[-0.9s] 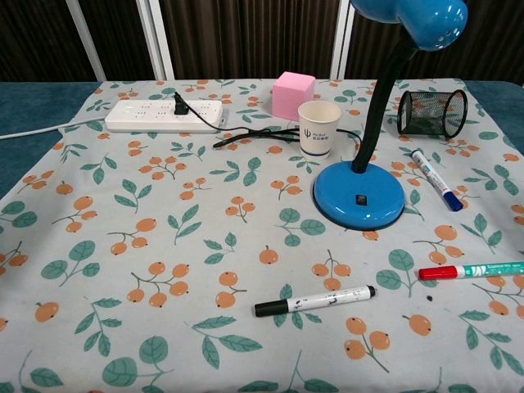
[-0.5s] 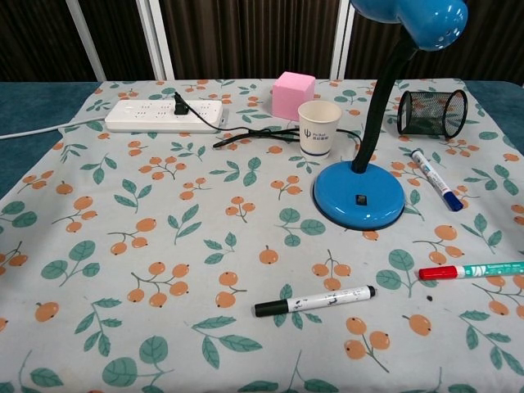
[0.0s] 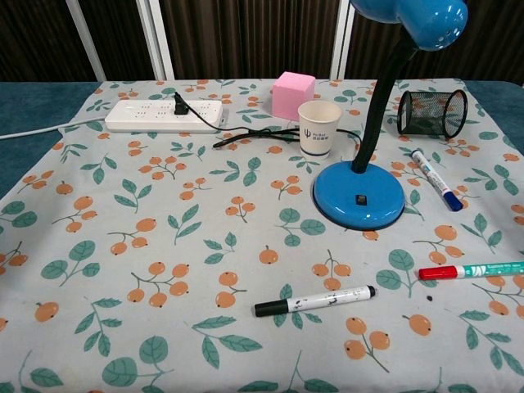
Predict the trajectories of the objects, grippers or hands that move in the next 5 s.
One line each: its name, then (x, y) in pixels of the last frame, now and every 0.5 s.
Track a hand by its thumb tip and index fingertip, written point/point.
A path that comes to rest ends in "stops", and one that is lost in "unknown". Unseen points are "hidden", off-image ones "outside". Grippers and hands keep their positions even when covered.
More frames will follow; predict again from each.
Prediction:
right robot hand: outside outside (522, 182)/(486, 137) (431, 205)/(379, 167) (403, 218)/(354, 185) (404, 227)/(357, 199) (407, 226)/(359, 201) (410, 227)/(359, 200) (406, 229)/(359, 201) (439, 208)/(393, 161) (458, 195)/(413, 138)

